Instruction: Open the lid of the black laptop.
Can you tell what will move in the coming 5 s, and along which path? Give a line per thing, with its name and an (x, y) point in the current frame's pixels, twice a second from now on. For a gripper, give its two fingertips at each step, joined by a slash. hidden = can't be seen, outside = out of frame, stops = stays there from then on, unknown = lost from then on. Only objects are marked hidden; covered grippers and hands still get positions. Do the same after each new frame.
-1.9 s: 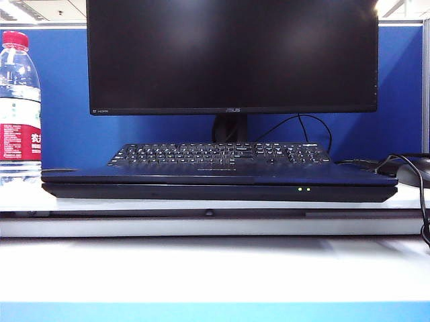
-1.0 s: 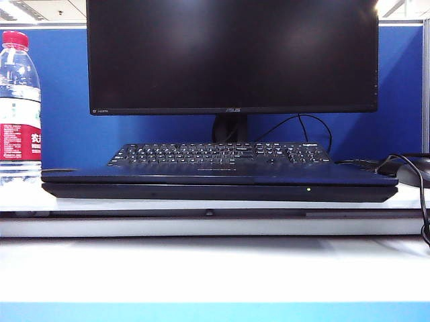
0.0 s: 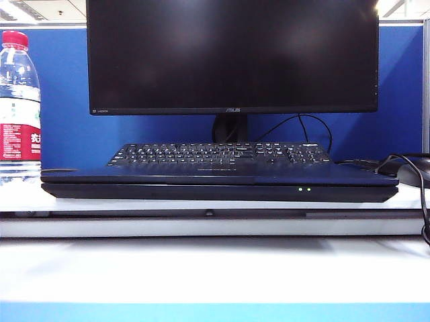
robot's left gripper: outside outside (18, 110)/(25, 99) (41, 127)/(51, 120) (77, 183)/(85, 178) (94, 198)/(100, 195) (106, 202)/(112, 200) (105, 204)/(111, 201) (100, 207)/(106, 205) (101, 194)/(107, 192) (100, 191)/(106, 189)
robot's right gripper: outside outside (263, 28)/(263, 28) (281, 114)/(281, 114) (316, 166)/(316, 166) (326, 171)/(326, 171) (317, 191)/(317, 191) (304, 188)/(304, 188) stops

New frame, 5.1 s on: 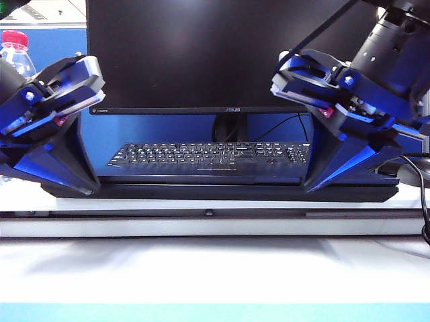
black laptop: (220, 182) (220, 182) (220, 182) (220, 182) (220, 182) (219, 176) (217, 163) (215, 145) (213, 126) (213, 119) (213, 115)
robot's left gripper: (101, 190)/(107, 188) (102, 188)/(108, 186) (106, 185)/(112, 183) (107, 183)/(113, 181) (110, 180)/(116, 178) (118, 168)/(124, 166) (123, 154)/(129, 152) (132, 126)/(137, 124) (140, 77)/(144, 75) (143, 47)/(148, 45) outside
robot's right gripper: (307, 187)/(307, 187) (307, 187)/(307, 187) (307, 187)/(307, 187) (306, 186)/(306, 186) (302, 183)/(302, 183) (303, 178)/(303, 178) (300, 168)/(300, 168) (291, 135)/(291, 135) (285, 86)/(285, 86) (283, 58)/(283, 58) (288, 47)/(288, 47)

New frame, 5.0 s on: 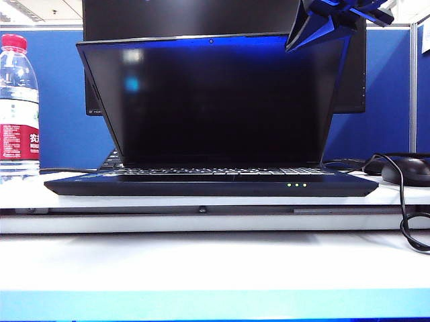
robot's left gripper: outside (161, 30)/(165, 27) (146, 45)/(151, 44) (149, 51)/(154, 50) (129, 45)/(133, 43) (132, 41)/(136, 39) (137, 24)/(141, 22) outside (151, 40)/(155, 38) (151, 43)/(155, 41) (156, 36)/(160, 34)
robot's right gripper: (288, 47)/(288, 47) (287, 44)/(287, 44) (286, 39)/(286, 39) (286, 40)/(286, 40) (284, 37)/(284, 37) (283, 30)/(283, 30) (277, 30)/(277, 30) (284, 31)/(284, 31) (272, 31)/(272, 31) (271, 32)/(271, 32) (284, 32)/(284, 32)

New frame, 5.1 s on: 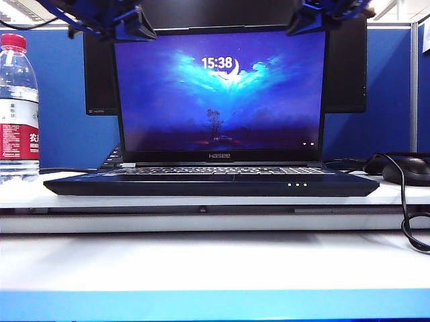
robot's left gripper: (158, 36)/(161, 35) (161, 40)/(165, 39) (167, 43)/(171, 42) (173, 58)/(176, 56) (188, 53)/(191, 51) (196, 29)/(197, 26) outside outside outside outside outside
robot's right gripper: (287, 32)/(287, 32) (282, 37)/(282, 37) (282, 43)/(282, 43) (293, 47)/(293, 47) (289, 45)/(289, 45) outside outside outside outside outside outside

